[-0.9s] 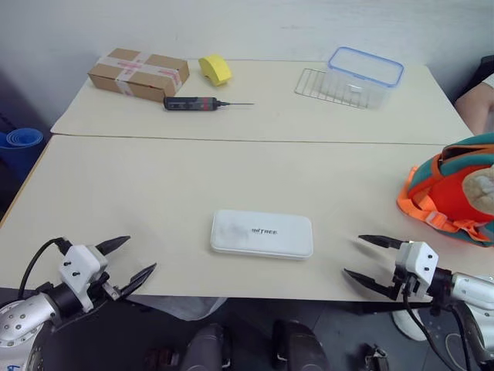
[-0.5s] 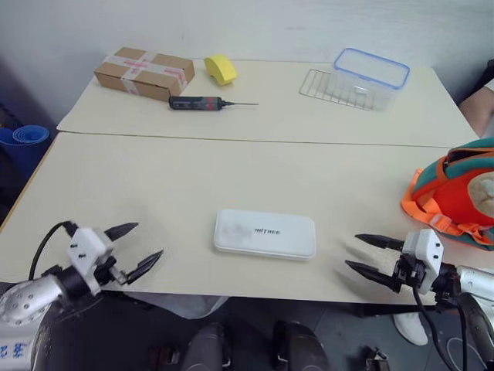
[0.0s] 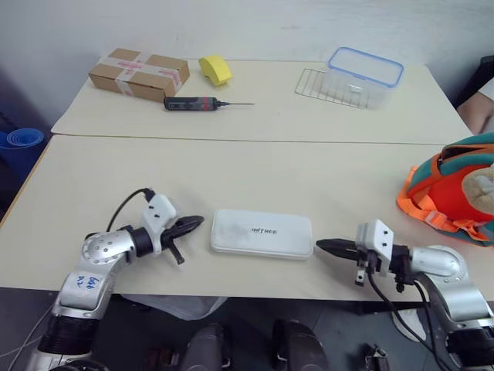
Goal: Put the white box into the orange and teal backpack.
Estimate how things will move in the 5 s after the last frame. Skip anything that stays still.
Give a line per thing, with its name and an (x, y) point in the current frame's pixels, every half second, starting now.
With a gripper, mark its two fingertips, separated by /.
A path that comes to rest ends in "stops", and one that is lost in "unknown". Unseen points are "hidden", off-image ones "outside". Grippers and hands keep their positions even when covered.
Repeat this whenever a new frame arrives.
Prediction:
white box: (262, 233) (266, 233) (270, 233) (274, 233) (269, 233) (267, 223) (279, 246) (275, 250) (251, 234) (219, 212) (196, 173)
orange and teal backpack: (465, 192) (465, 192) (465, 192) (465, 192) (465, 192) (465, 192) (465, 192) (460, 190) (448, 185) (408, 191) (363, 205)
beige plush zipper charm: (485, 190) (485, 190) (485, 190) (485, 190) (485, 190) (485, 190) (485, 190) (466, 182) (418, 161) (351, 158) (310, 201)
left gripper: (204, 218)/(202, 221) (208, 218)/(205, 221) (211, 219)/(207, 222) (223, 223)/(215, 227) (252, 229)/(244, 233) (252, 223)/(246, 227) (257, 251)/(253, 247) (252, 258)/(248, 249) (231, 242)/(228, 235) (203, 222)/(198, 215) (179, 189)/(173, 181)
right gripper: (316, 243)/(316, 245) (318, 240)/(319, 242) (321, 237)/(322, 239) (323, 232)/(323, 234) (316, 233)/(317, 237) (330, 234)/(330, 241) outside outside outside (340, 204)/(329, 211) (340, 254)/(333, 264)

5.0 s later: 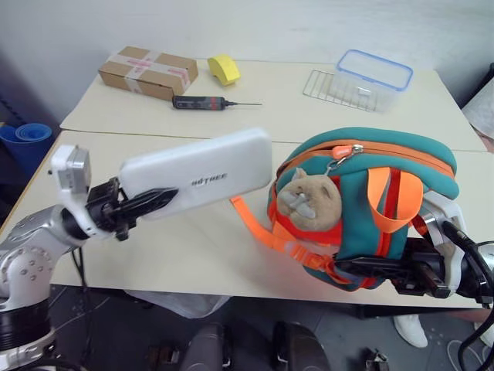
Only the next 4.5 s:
white box: (196, 173) (258, 162) (330, 190) hidden hidden hidden hidden hidden hidden hidden
orange and teal backpack: (363, 205) (370, 205) (370, 201) (364, 202) (370, 196) (369, 197) (360, 197) (356, 197) stops
beige plush zipper charm: (310, 201) (330, 211) (323, 209) (316, 213) (318, 201) (327, 207) (279, 175) (251, 170) (252, 208) (245, 226)
left gripper: (179, 189)/(173, 181) (228, 179)/(222, 171) (301, 193)/(303, 182) (326, 206)/(330, 188) (270, 215)/(274, 169) (306, 214)/(306, 187) (265, 177)/(263, 161) (241, 171)/(239, 161) (233, 217)/(232, 205) (188, 255)/(188, 227)
right gripper: (340, 254)/(333, 264) (354, 250)/(348, 258) (347, 243)/(341, 251) (340, 243)/(334, 252) (339, 230)/(333, 237) (339, 231)/(333, 239) (337, 232)/(331, 240) (337, 232)/(331, 239) (347, 230)/(338, 242) (384, 227)/(363, 256)

